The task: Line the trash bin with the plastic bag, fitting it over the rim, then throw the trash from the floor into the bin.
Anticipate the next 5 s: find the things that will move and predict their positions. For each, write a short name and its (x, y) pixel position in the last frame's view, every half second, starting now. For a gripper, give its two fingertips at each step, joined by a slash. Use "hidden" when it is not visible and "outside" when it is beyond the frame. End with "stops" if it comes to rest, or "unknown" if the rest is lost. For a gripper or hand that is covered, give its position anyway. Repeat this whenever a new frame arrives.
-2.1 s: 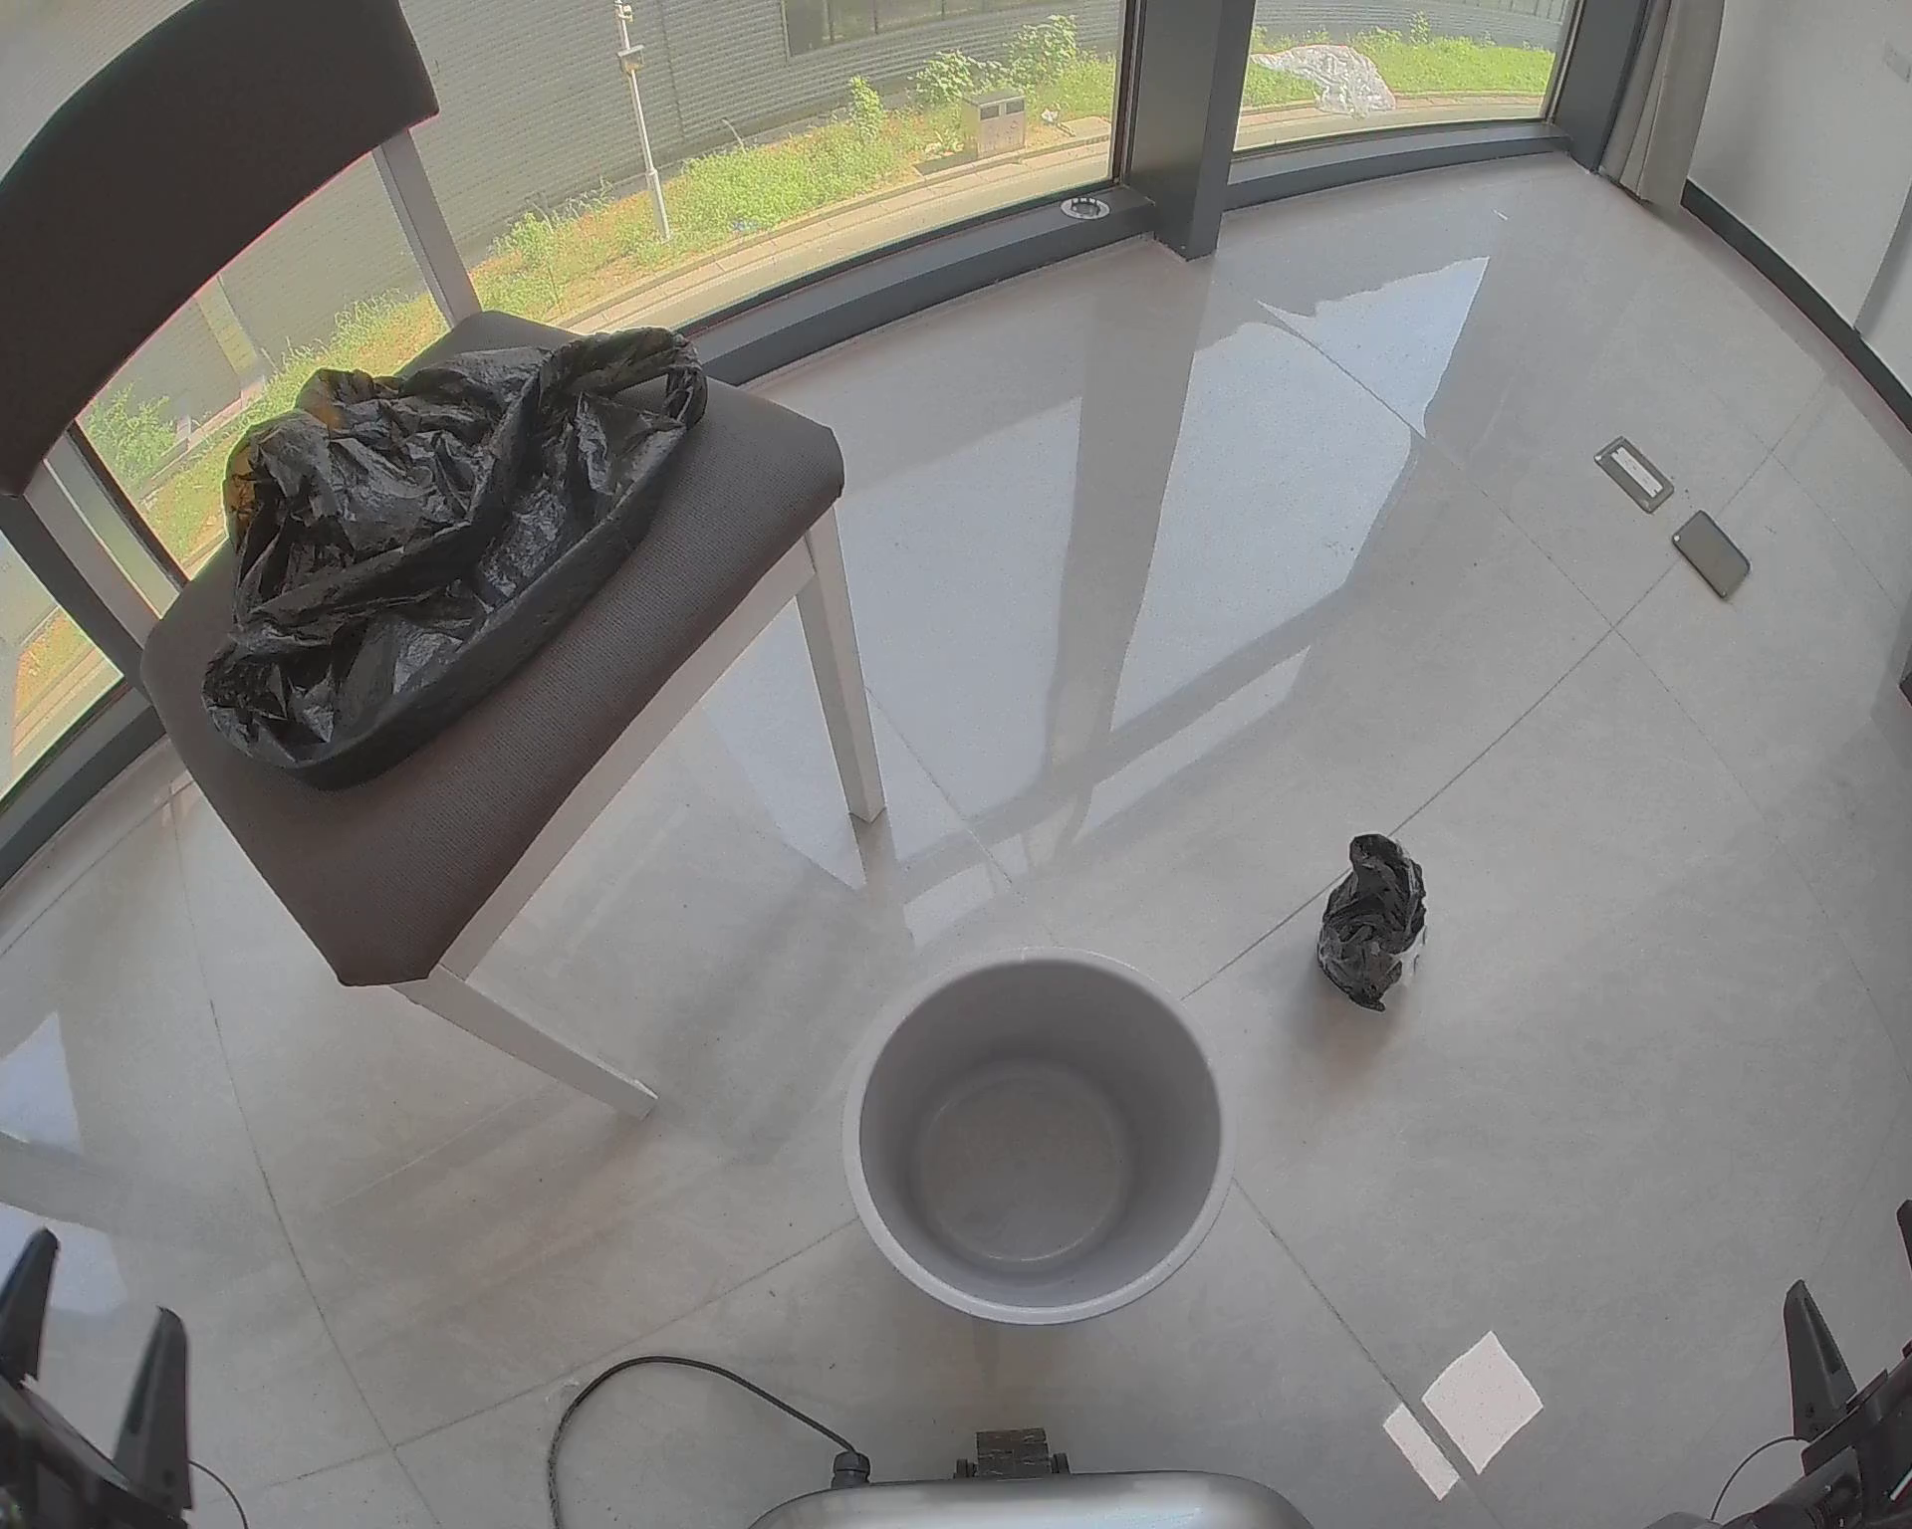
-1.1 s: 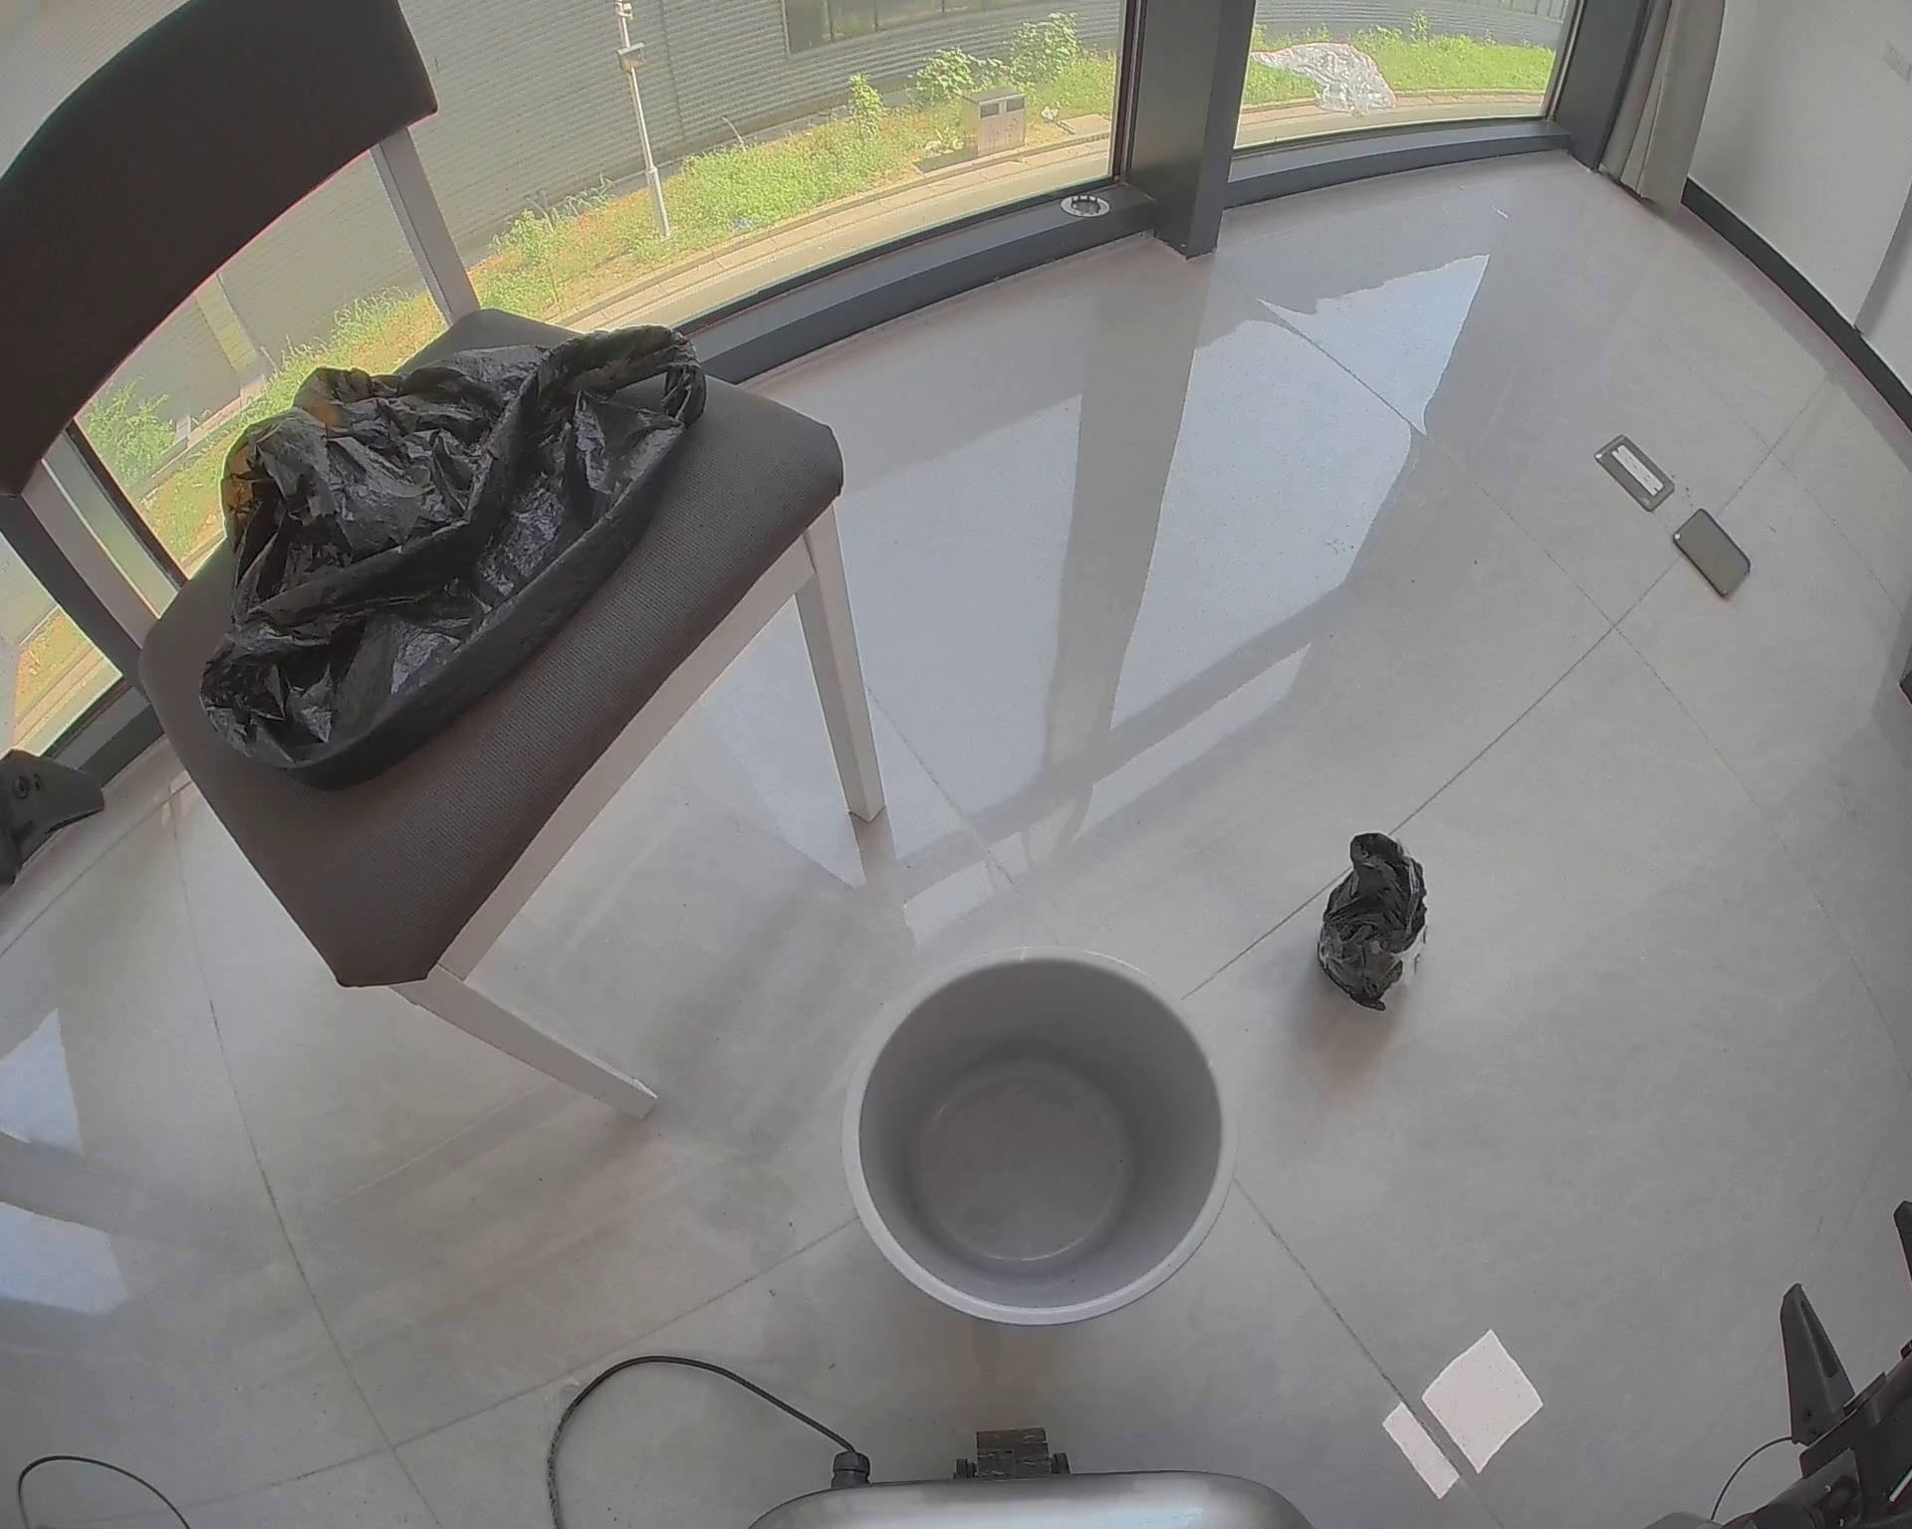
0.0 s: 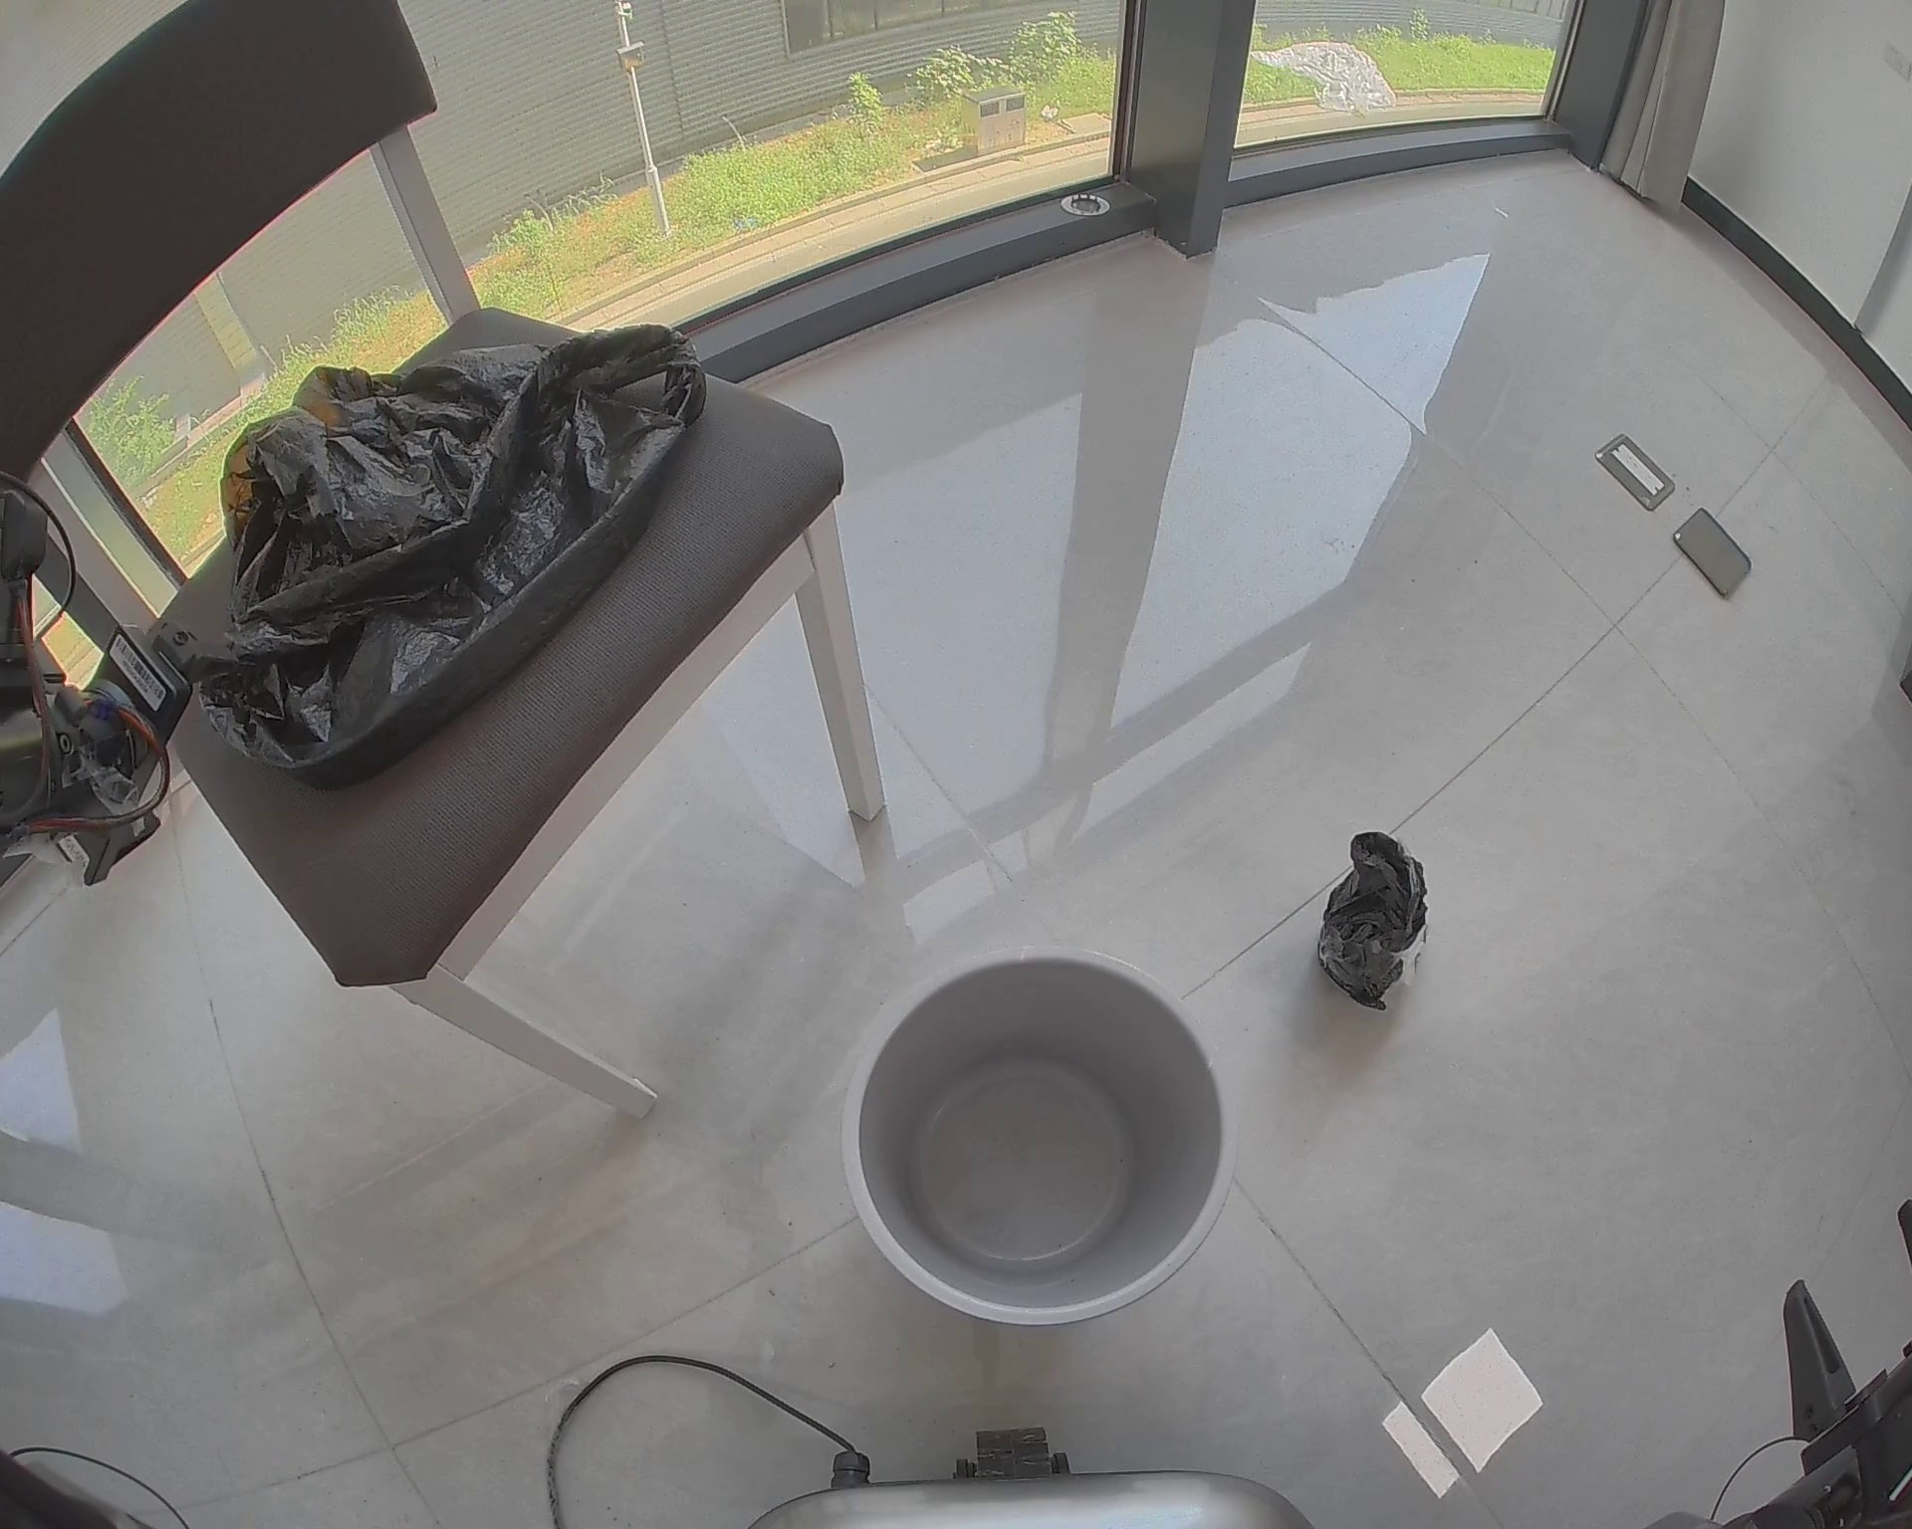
large black plastic bag: (442, 541) (442, 541) (442, 542) (443, 544) (445, 542) (468, 538) (524, 531) (547, 563) (547, 621) (589, 522) (601, 474)
robot's left gripper: (154, 819)/(232, 675) (178, 788)/(241, 634) (190, 791)/(253, 644) (225, 729)/(228, 722) (231, 729)/(236, 724) (245, 591)/(251, 587) (362, 480)/(369, 476) (414, 302)/(423, 295) (404, 192)/(413, 184) (460, 87)/(470, 78) (498, 24)/(508, 15)
robot's right gripper: (1801, 1283)/(1902, 1211) (1803, 1281)/(1903, 1212) (1803, 1281)/(1903, 1212) (1802, 1281)/(1903, 1211) (1796, 1289)/(1901, 1209) (1823, 1261)/outside (1838, 1096)/(1907, 1039) (1683, 1017)/(1774, 962) (1519, 886)/(1621, 855) (1279, 877)/(1402, 817) (986, 764)/(1147, 705)

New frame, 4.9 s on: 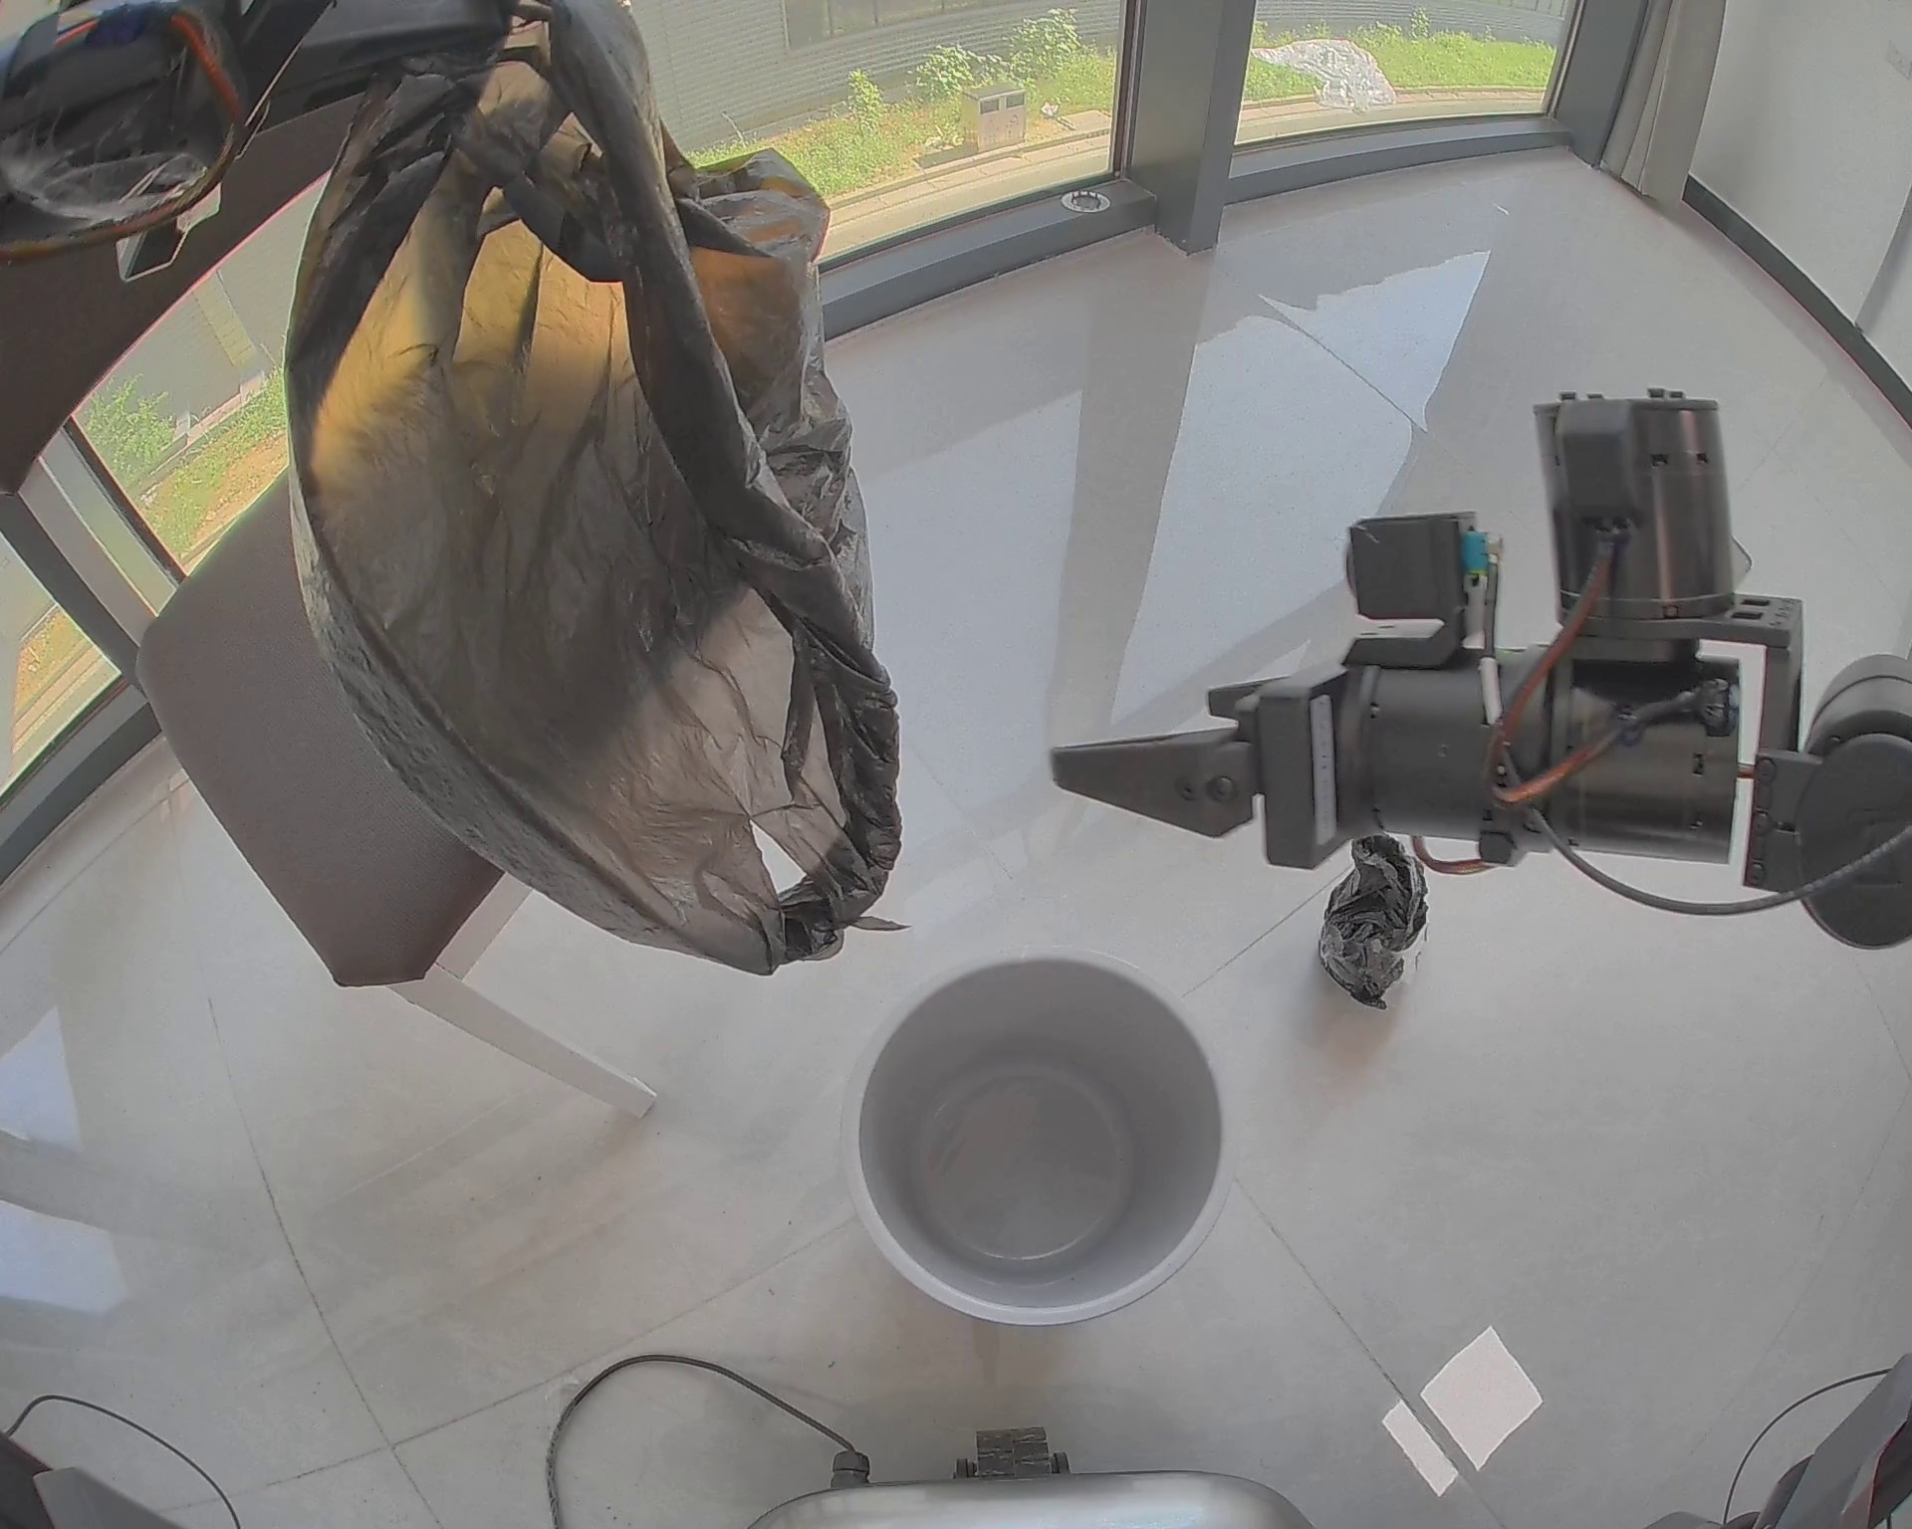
large black plastic bag: (597, 484) (615, 434) (624, 431) (636, 418) (663, 427) (807, 711) (1006, 1134) (1046, 1229) (1125, 1213) (1105, 1159) (1093, 1147)
robot's left gripper: (495, 31)/(506, 22) outside outside outside outside (628, 211)/(641, 203) (739, 913)/(755, 916) (779, 1064)/(793, 1068) (1005, 1051)/(1017, 1053) (871, 995)/(881, 995) (848, 1029)/(857, 1029)
robot's right gripper: (1055, 762)/(1206, 708) (876, 852)/(1045, 774) (800, 787)/(971, 732) (778, 763)/(911, 728) (871, 786)/(879, 784) (1101, 1148)/(1108, 1142) (1410, 1478)/(1415, 1471) (1280, 1409)/(1286, 1402) (1310, 1366)/(1314, 1361) (1312, 1250)/(1317, 1246) (1308, 1188)/(1314, 1185)

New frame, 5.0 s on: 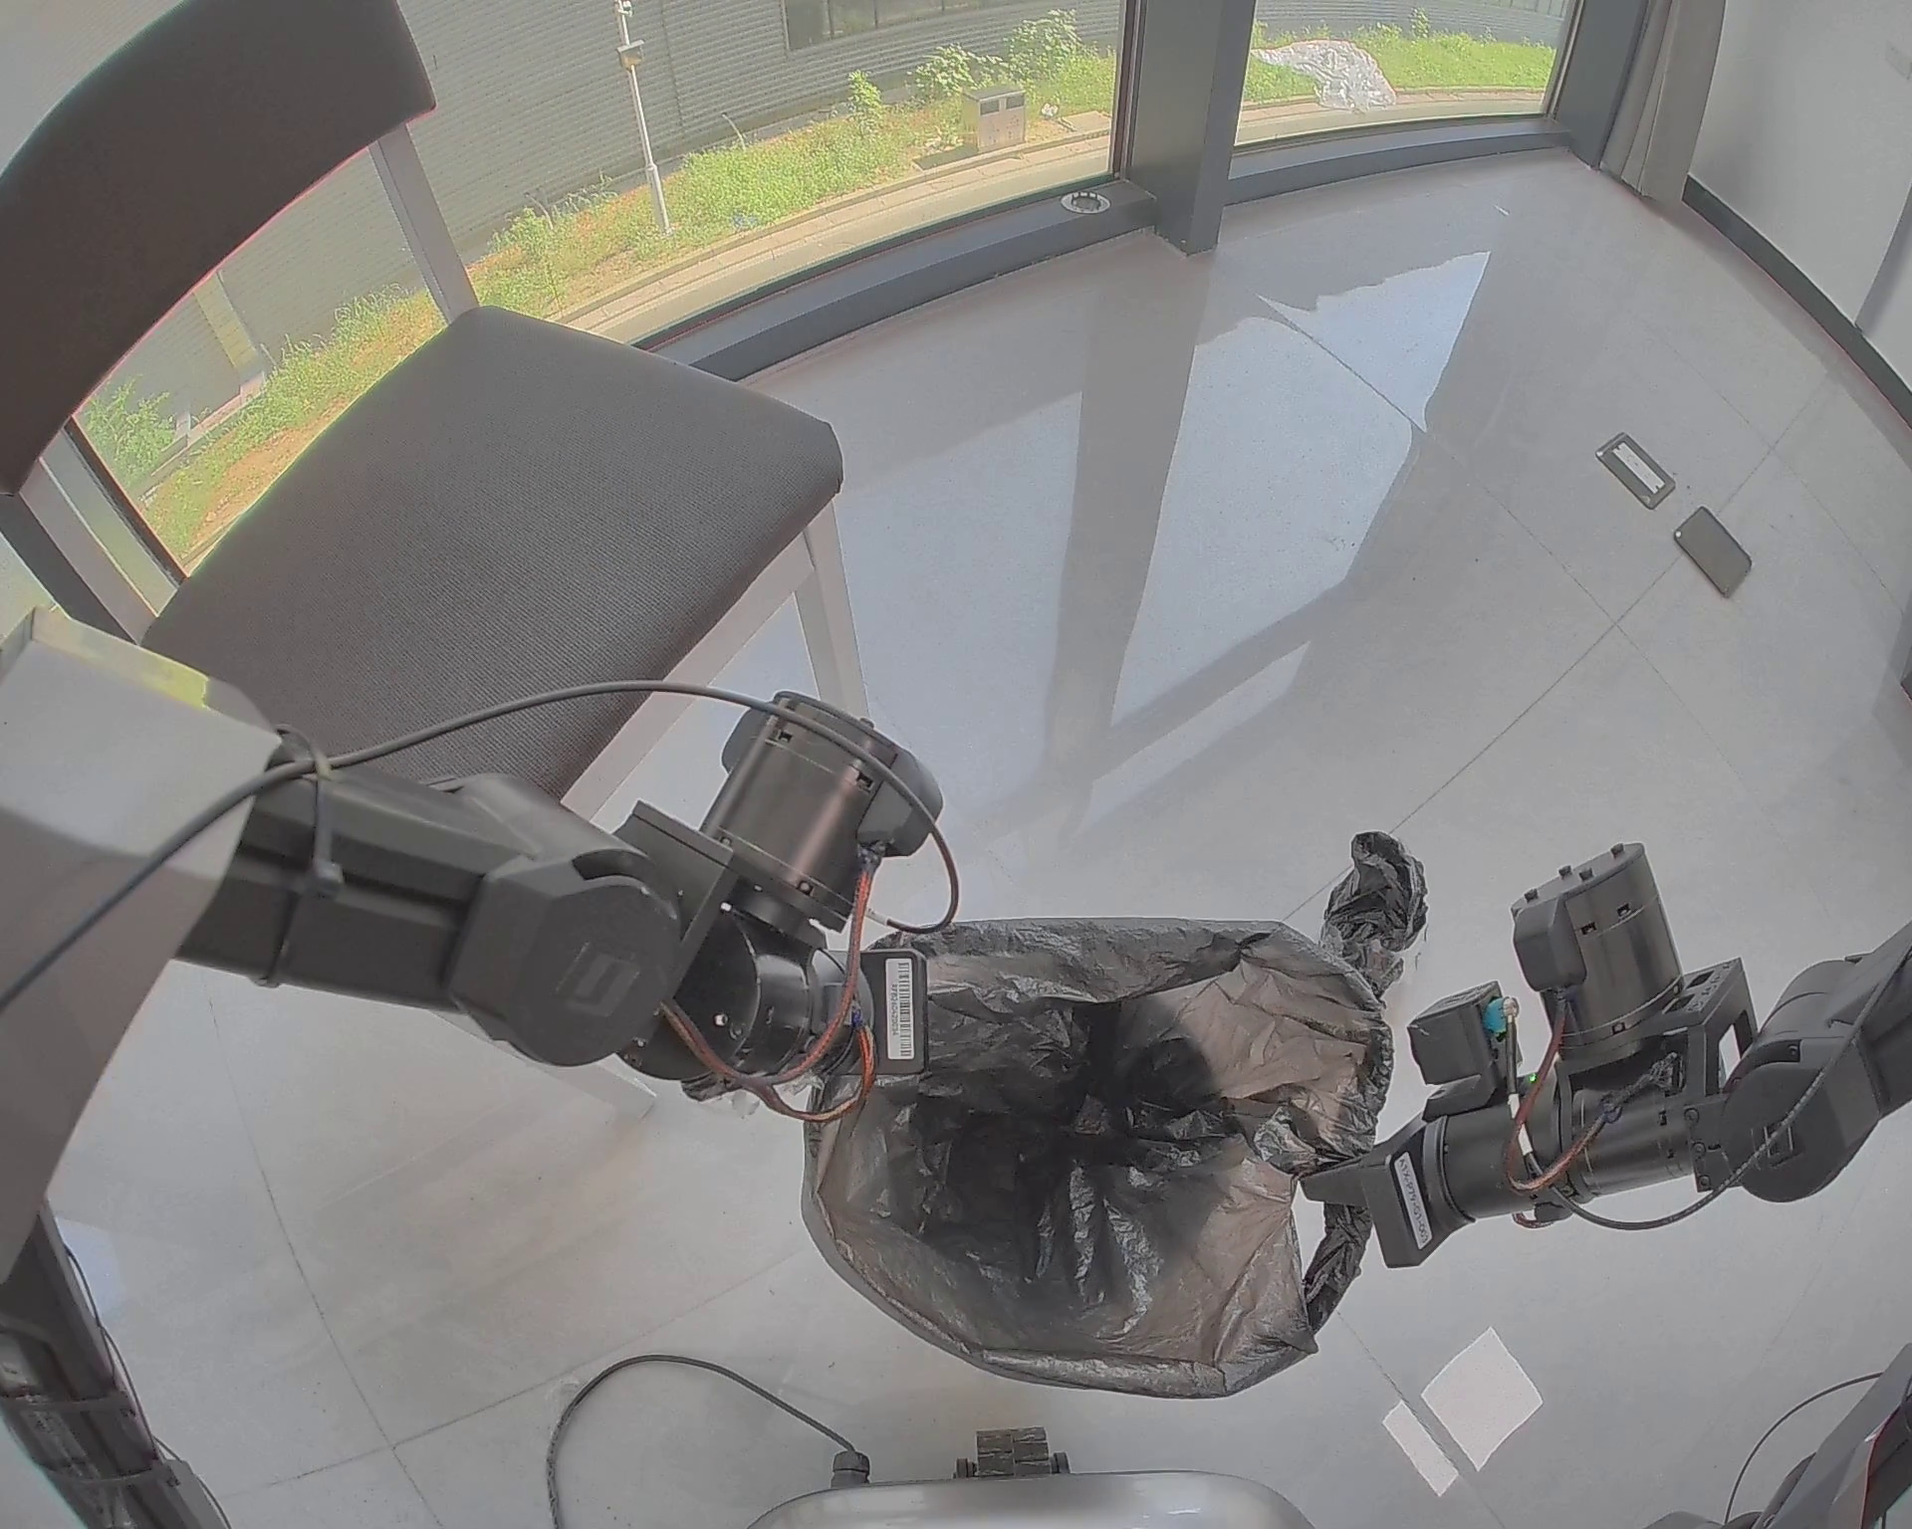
large black plastic bag: (1093, 1147) (1075, 1114) (1077, 1089) (1066, 1103) (1088, 1067) (1059, 1086) (1030, 1104) (1039, 1127) stops
robot's left gripper: (848, 1029)/(857, 1029) (820, 986)/(828, 985) (860, 988)/(869, 987) (798, 1022)/(807, 1021) (864, 971)/(872, 970) (861, 949)/(869, 948) (781, 1013)/(790, 1012) (693, 1017)/(854, 996) (629, 966)/(802, 932) (668, 959)/(856, 929) (811, 880)/(999, 932)
robot's right gripper: (1308, 1188)/(1314, 1185) (1302, 1168)/(1307, 1165) (1306, 1125)/(1311, 1123) (1244, 1152)/(1249, 1149) (1302, 1089)/(1308, 1086) (1272, 1090)/(1381, 1034) (1211, 1103)/(1319, 1013) (1172, 1124)/(1281, 1025) (1082, 1185)/(1188, 1069) (1138, 1155)/(1250, 1050) (1276, 1096)/(1389, 1006)

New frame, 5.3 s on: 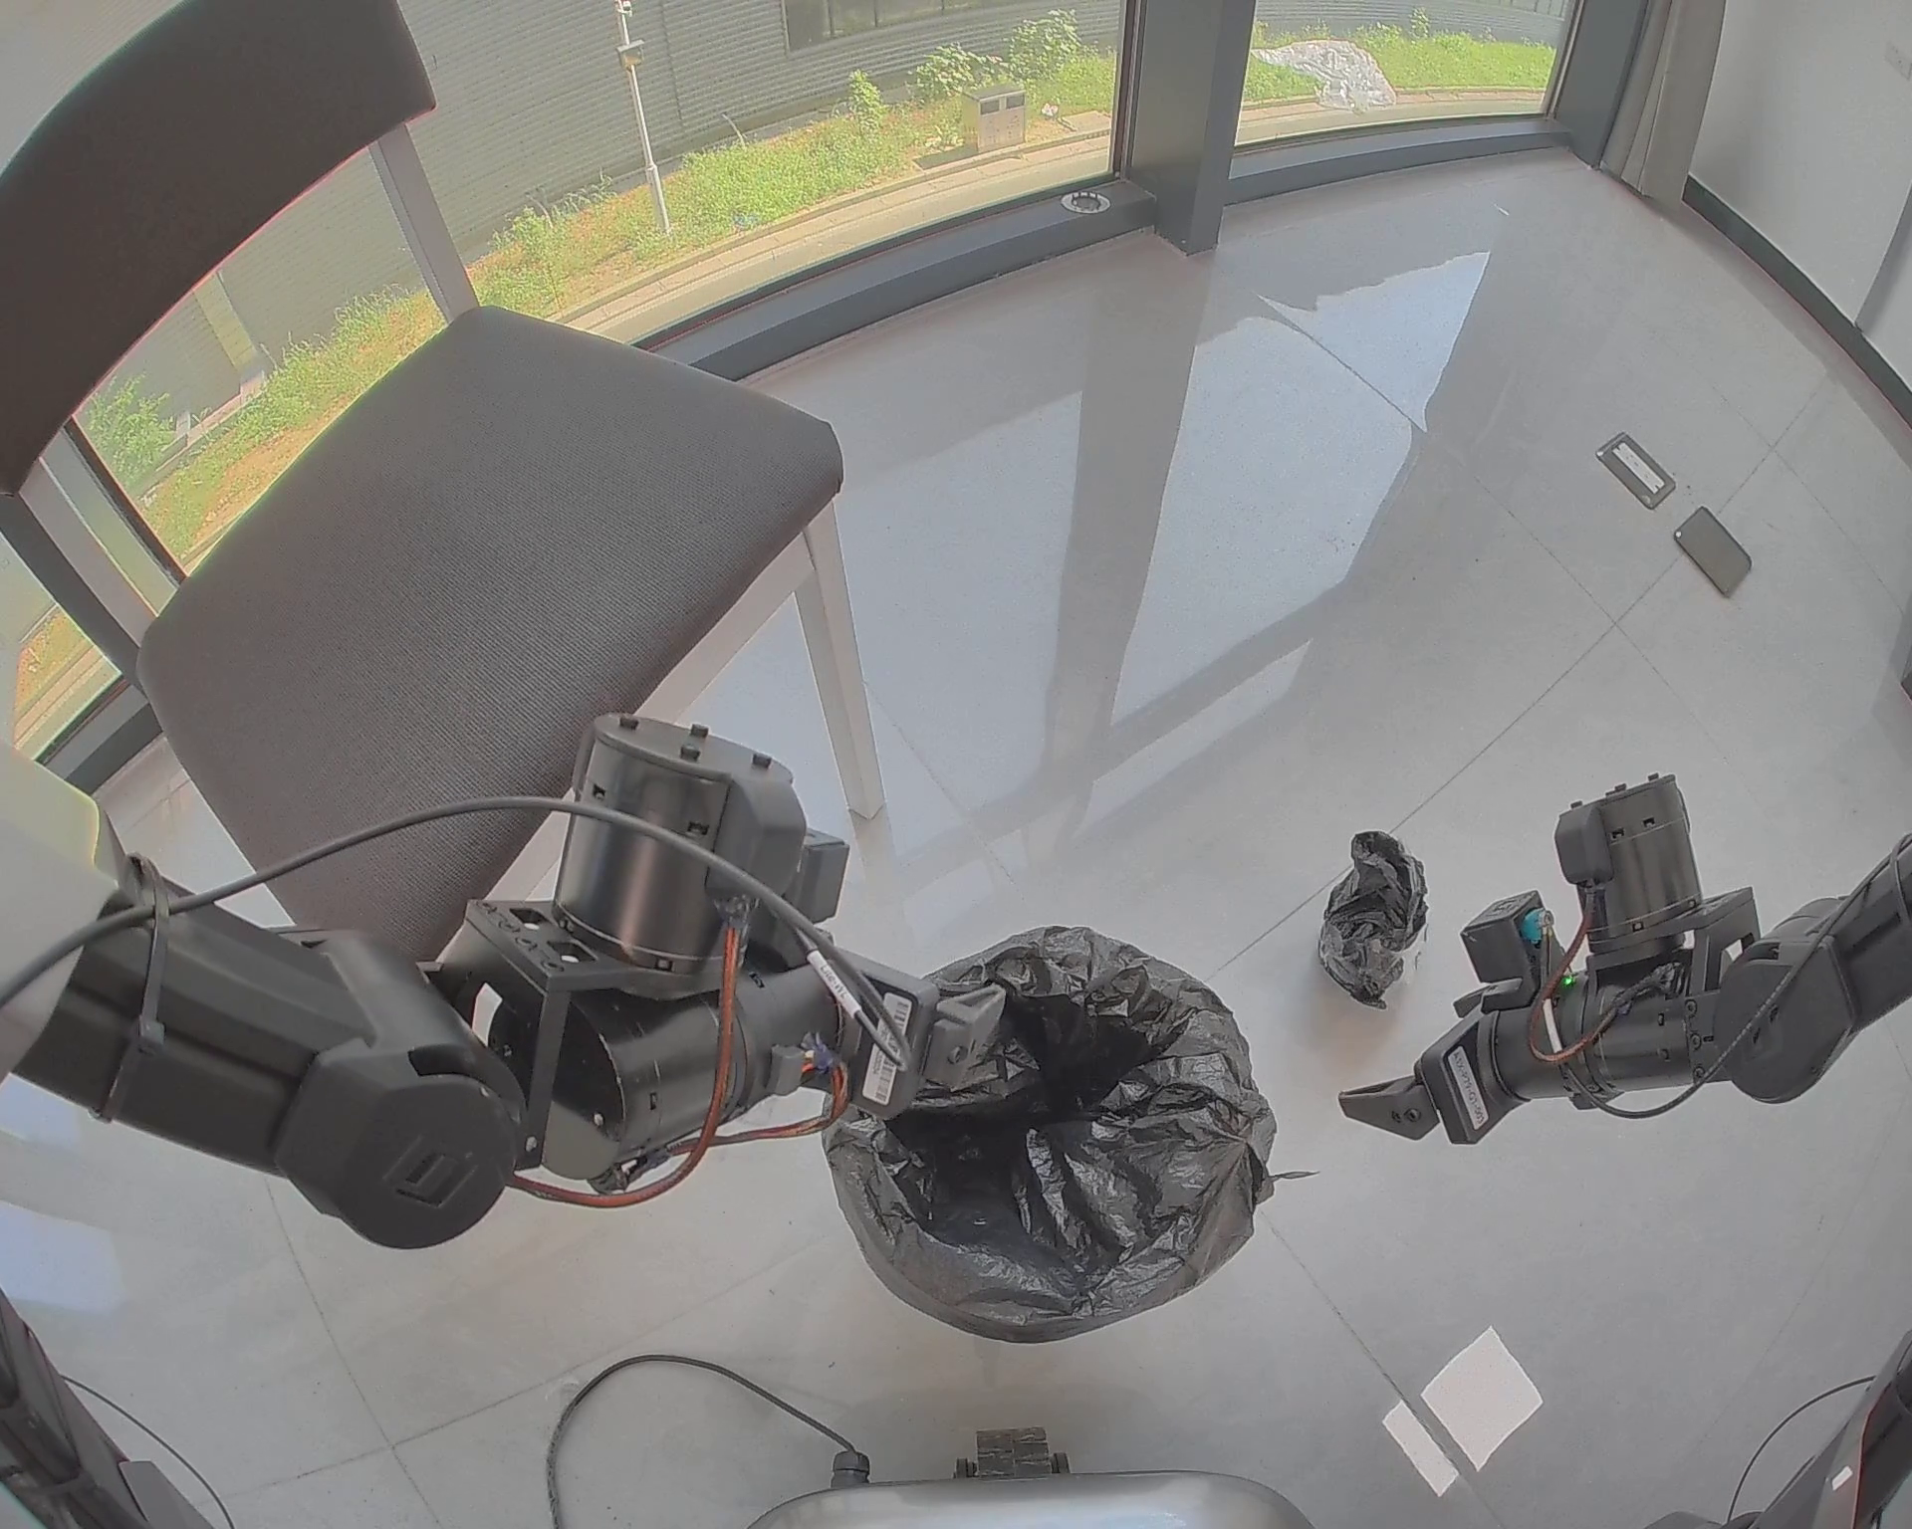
large black plastic bag: (1043, 1132) (1043, 1132) (1043, 1132) (1043, 1132) (1071, 1223) stops
gray round trash bin: (1034, 1138) (1034, 1138) (1034, 1138) (1034, 1138) (1060, 1221) stops
robot's left gripper: (812, 937)/(992, 1010) (766, 988)/(946, 1057) (756, 975)/(939, 1038) (758, 972)/(941, 1035) (748, 970)/(933, 1030) (738, 965)/(925, 1021) stops
robot's right gripper: (1348, 1101)/(1458, 1015) (1262, 1125)/(1370, 1032) (1192, 1169)/(1296, 1073) (1167, 1164)/(1270, 1072) (1210, 1124)/(1222, 1114) (1200, 1127)/(1212, 1117) (1157, 1162)/(1251, 1079) (1154, 1149)/(1260, 1058) (1210, 1109)/(1215, 1105) (1209, 1106)/(1229, 1089) (1188, 1124)/(1295, 1039)

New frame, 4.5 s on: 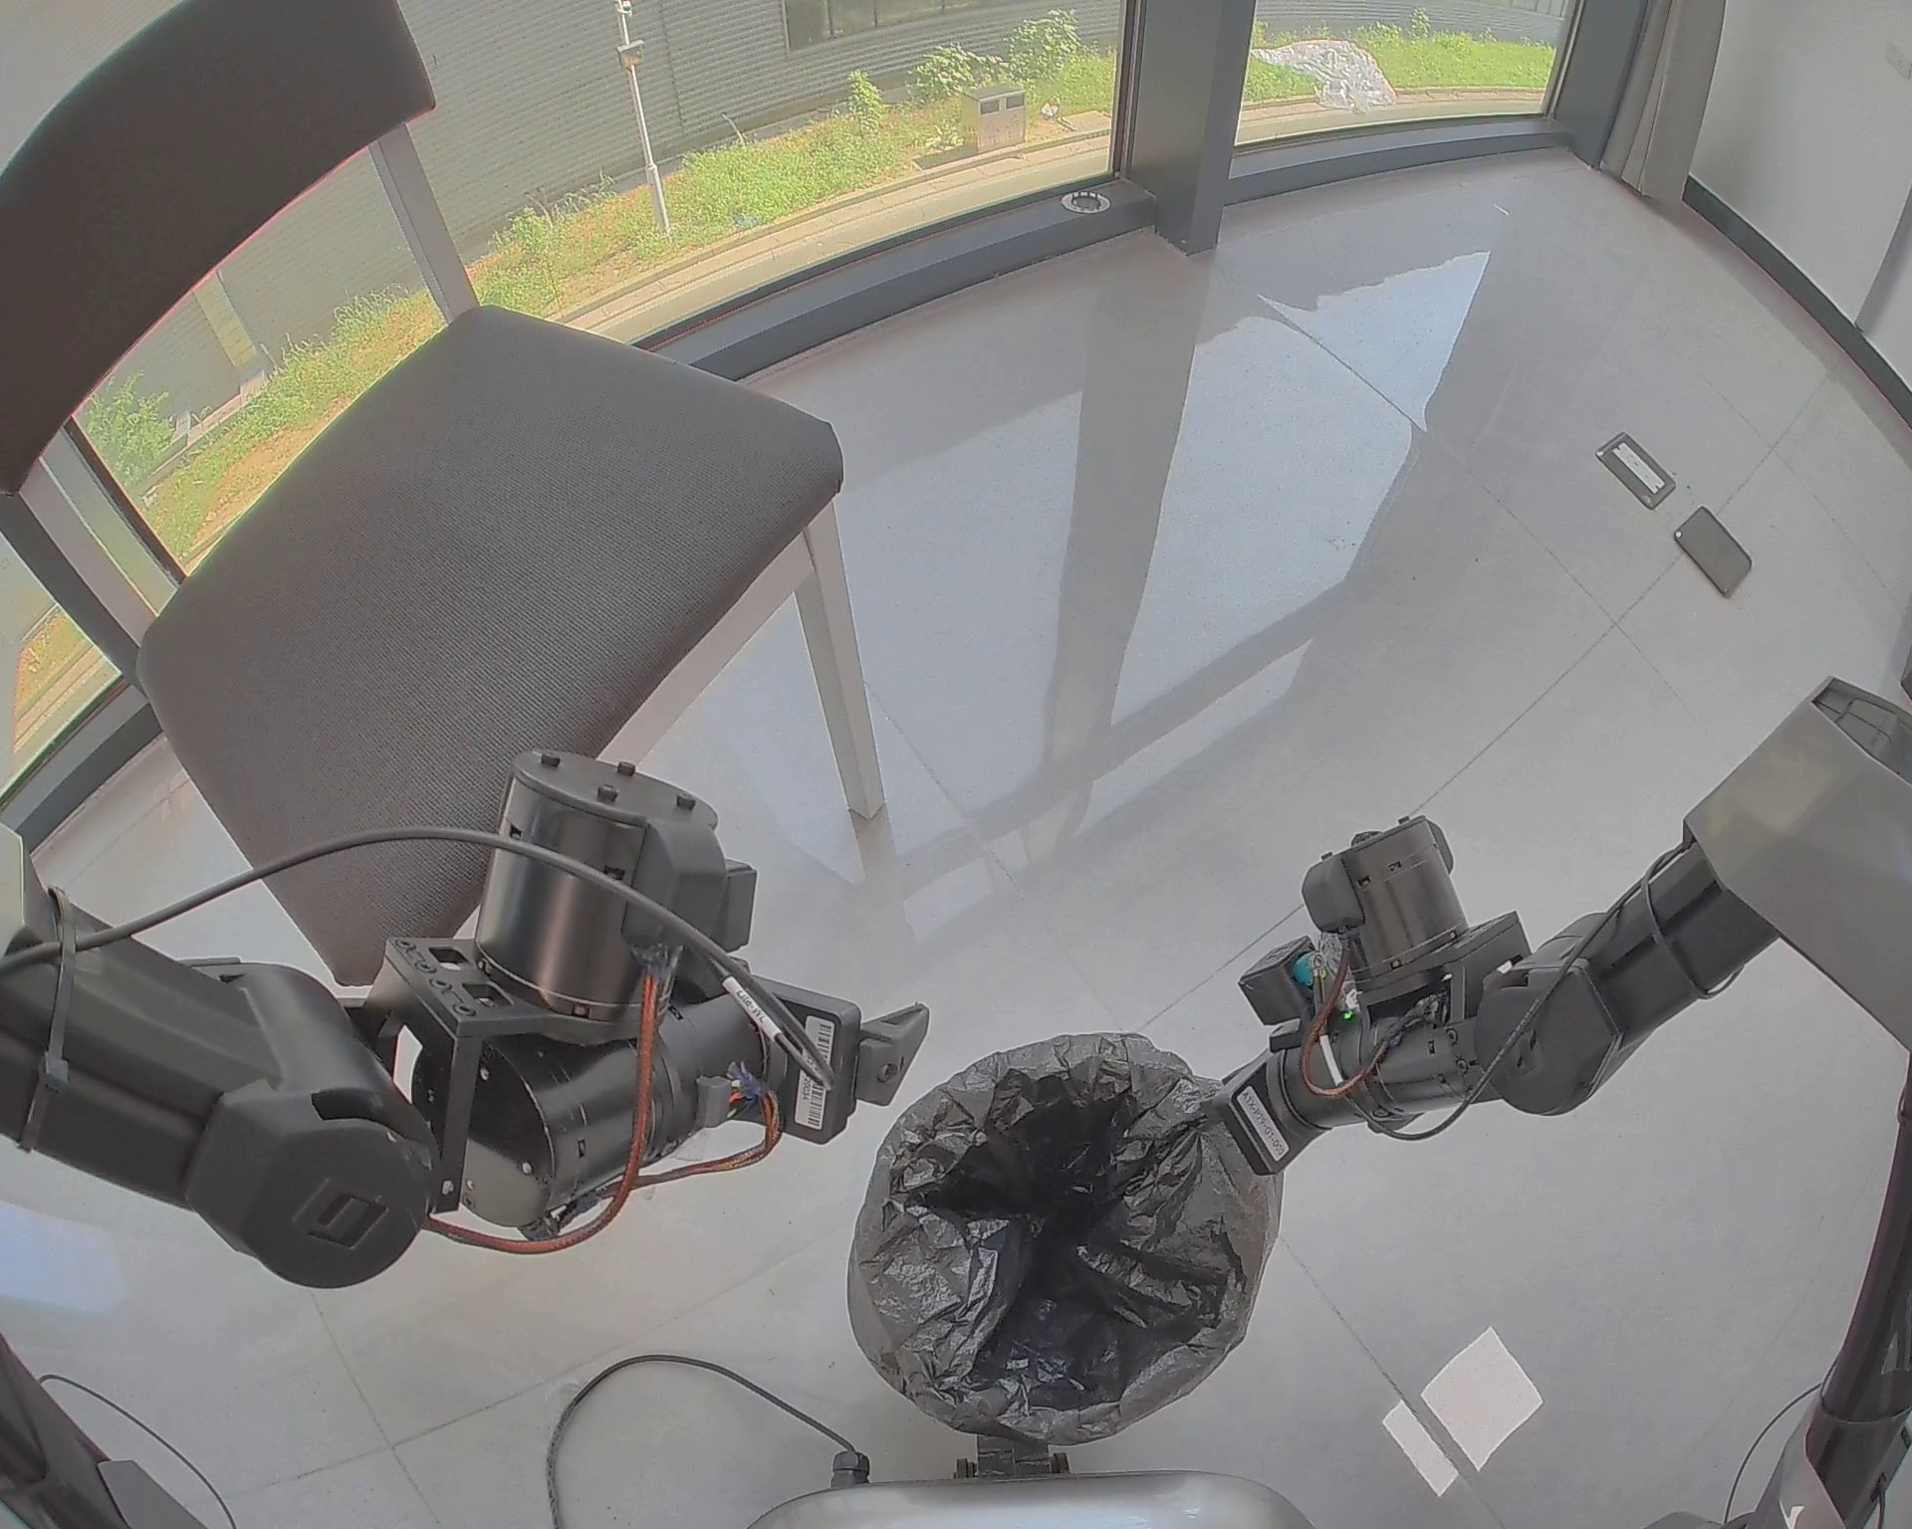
large black plastic bag: (1067, 1236) (1067, 1236) (1067, 1236) (1067, 1236) (1067, 1236) (1067, 1236) (1067, 1236) (1067, 1236) (1067, 1236) (1088, 1228) (1114, 1218)
gray round trash bin: (1061, 1236) (1061, 1236) (1061, 1236) (1061, 1236) (1061, 1236) (1061, 1236) (1061, 1236) (1061, 1236) (1061, 1236) (1084, 1230) (1112, 1222)
robot's right gripper: (1209, 1106)/(1229, 1089) (1188, 1124)/(1295, 1039) (1188, 1140)/(1277, 1066) (1233, 1104)/(1237, 1100) (1270, 1062)/(1275, 1059) (1231, 1094)/(1289, 1048) (1132, 1144)/(1233, 1038) (1032, 1207)/(1133, 1077) (1046, 1280)/(1143, 1157) (1049, 1250)/(1146, 1140) (1006, 1133)/(1116, 1034)

